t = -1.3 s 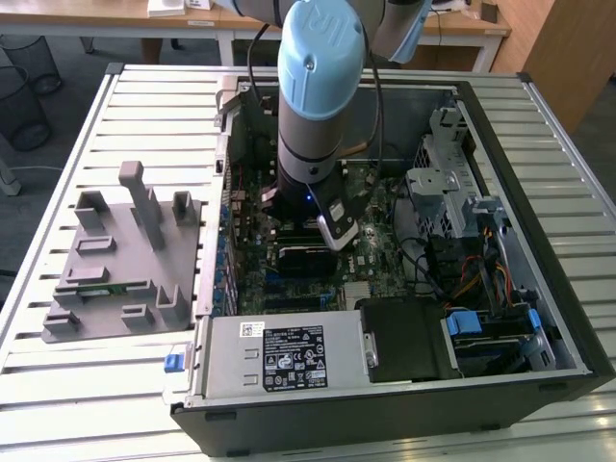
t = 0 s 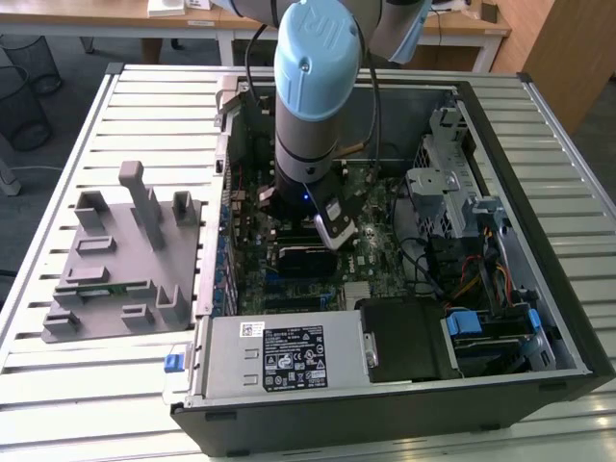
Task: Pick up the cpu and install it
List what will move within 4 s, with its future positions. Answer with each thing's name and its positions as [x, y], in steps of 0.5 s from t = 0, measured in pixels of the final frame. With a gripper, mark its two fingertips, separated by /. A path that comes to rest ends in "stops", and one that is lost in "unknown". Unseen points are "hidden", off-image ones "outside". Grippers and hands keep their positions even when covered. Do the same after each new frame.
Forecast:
robot gripper: [293, 215]/[303, 215] [292, 214]/[303, 214] [291, 214]/[302, 214] [291, 213]/[301, 213] [290, 211]/[301, 211] [290, 209]/[300, 209] [290, 206]/[300, 206] [290, 202]/[300, 202] [290, 199]/[300, 199]

